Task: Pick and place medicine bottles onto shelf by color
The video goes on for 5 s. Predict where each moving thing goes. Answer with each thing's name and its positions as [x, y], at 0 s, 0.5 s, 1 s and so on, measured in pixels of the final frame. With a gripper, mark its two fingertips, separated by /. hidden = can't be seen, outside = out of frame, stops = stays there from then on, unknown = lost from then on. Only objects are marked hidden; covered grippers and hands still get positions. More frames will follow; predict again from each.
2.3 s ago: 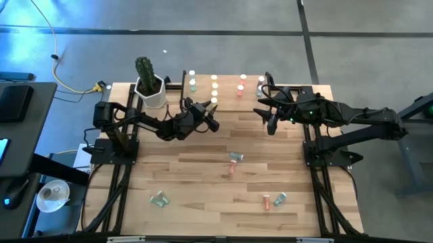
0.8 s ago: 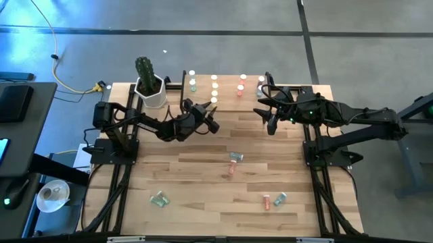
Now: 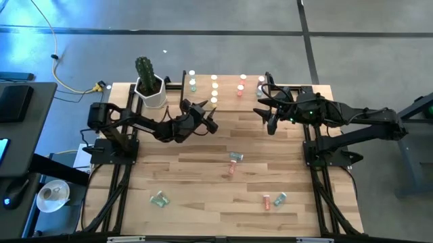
robot's left gripper: [208, 101]/[216, 107] [206, 106]/[213, 113] [207, 124]/[211, 133] [195, 139]/[198, 149] [194, 141]/[197, 151] [194, 141]/[197, 151] [194, 141]/[197, 151] [194, 144]/[197, 154] stops
robot's right gripper: [253, 109]/[257, 101] [253, 109]/[257, 101] [254, 115]/[258, 108] [256, 132]/[260, 126] [258, 159]/[263, 152] [267, 181]/[274, 175] [277, 196]/[284, 191] [280, 205]/[287, 201] [276, 214]/[283, 212] [274, 206]/[282, 204] [277, 209]/[283, 203]

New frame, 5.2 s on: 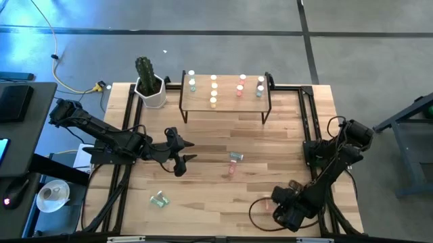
blue bottle with white cap: hidden hidden hidden hidden hidden hidden hidden hidden [269, 142] [263, 147] [257, 149]
robot's left gripper: [194, 145]/[197, 155] [194, 145]/[197, 155] [194, 145]/[197, 155] [194, 145]/[197, 155] [194, 145]/[197, 155] [194, 145]/[197, 155] [195, 145]/[197, 155] [195, 145]/[197, 155] [199, 144]/[199, 155] [200, 144]/[201, 155] [204, 147]/[203, 157]
robot's right gripper: [278, 209]/[282, 201] [279, 208]/[277, 198] [278, 208]/[275, 199] [278, 207]/[276, 199] [277, 205]/[276, 201] [275, 205]/[275, 201] [259, 189]/[259, 185] [258, 160]/[259, 156] [266, 140]/[268, 137] [257, 148]/[259, 145] [253, 142]/[255, 141]

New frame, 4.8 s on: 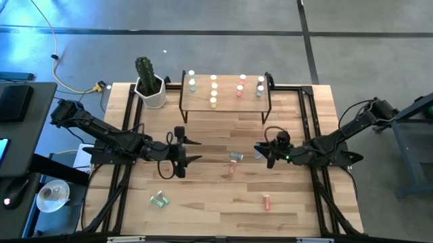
blue bottle with white cap: [258, 151] [253, 149] [245, 153] [239, 154] [237, 156] [236, 156] [236, 156] [235, 156] [235, 156] [234, 154] [235, 144]
robot's left gripper: [202, 145]/[202, 156] [211, 150]/[210, 159] [222, 157]/[220, 162] [233, 156]/[231, 159] [235, 156]/[233, 158] [236, 157]/[235, 159] [237, 157]/[236, 158] [237, 158]/[236, 158] [236, 158]/[235, 159] [235, 150]/[234, 153] [235, 137]/[236, 141]
robot's right gripper: [254, 146]/[255, 144] [250, 143]/[251, 142] [242, 145]/[243, 145] [232, 150]/[232, 150] [231, 150]/[231, 150] [231, 151]/[231, 151] [231, 151]/[231, 151] [231, 152]/[231, 152] [231, 149]/[232, 148] [235, 139]/[236, 136] [244, 130]/[246, 123]

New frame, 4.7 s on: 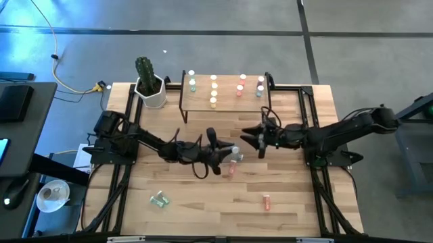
blue bottle with white cap: [235, 153] [235, 138] [235, 136] [235, 136] [235, 136] [235, 136] [235, 136] [249, 119] [261, 104] [266, 98] [263, 99]
robot's left gripper: [234, 146]/[235, 150] [235, 133]/[236, 137] [235, 132]/[236, 136] [235, 132]/[236, 136] [235, 132]/[236, 136] [235, 132]/[236, 136] [235, 132]/[236, 136] [233, 129]/[236, 138] [224, 124]/[228, 132] [218, 122]/[222, 131] [218, 122]/[222, 130]
robot's right gripper: [239, 136]/[241, 131] [243, 132]/[245, 123] [239, 134]/[241, 125] [235, 136]/[237, 128] [232, 137]/[234, 129] [232, 136]/[233, 131] [232, 136]/[233, 131] [236, 130]/[237, 125] [263, 97]/[266, 94] [260, 97]/[263, 94] [257, 96]/[261, 93]

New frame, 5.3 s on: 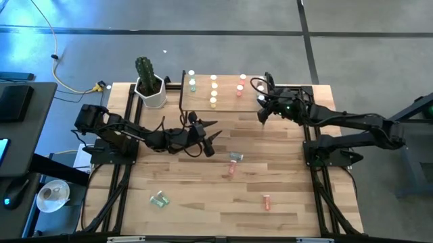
robot's left gripper: [218, 122]/[222, 131] [218, 122]/[222, 130] [218, 122]/[222, 131] [218, 122]/[222, 131] [218, 122]/[222, 131] [218, 123]/[222, 131] [214, 129]/[217, 138] [196, 152]/[198, 161] [174, 177]/[175, 185] [162, 192]/[164, 199] [158, 197]/[163, 200]
robot's right gripper: [257, 99]/[260, 97] [256, 100]/[259, 97] [256, 98]/[260, 96] [256, 99]/[260, 95] [256, 98]/[261, 94] [259, 94]/[264, 91] [254, 112]/[257, 106] [247, 141]/[248, 135] [240, 145]/[241, 139] [241, 144]/[242, 138] [240, 141]/[242, 135]

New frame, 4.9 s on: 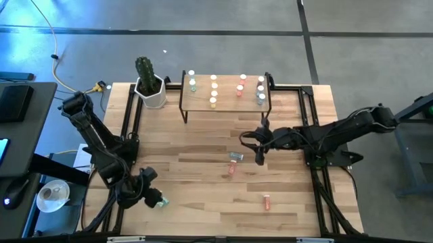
green bottle with white cap: [163, 198] [163, 198] hidden [163, 198] [163, 198] [163, 198] hidden hidden hidden hidden [218, 173]
robot's left gripper: [158, 196]/[162, 200] [153, 202]/[160, 203] [159, 198]/[165, 201] [168, 189]/[168, 197] [167, 188]/[166, 197] [166, 192]/[164, 201] [166, 192]/[164, 200] [169, 188]/[169, 195] [171, 189]/[170, 193] [195, 183]/[196, 187] [219, 173]/[220, 174]
robot's right gripper: [241, 143]/[242, 137] [239, 131]/[241, 124] [239, 127]/[241, 120] [239, 127]/[241, 121] [239, 127]/[241, 121] [239, 128]/[242, 122] [239, 128]/[242, 122] [239, 128]/[242, 122] [239, 128]/[242, 122] [238, 147]/[238, 140] [239, 169]/[237, 161]

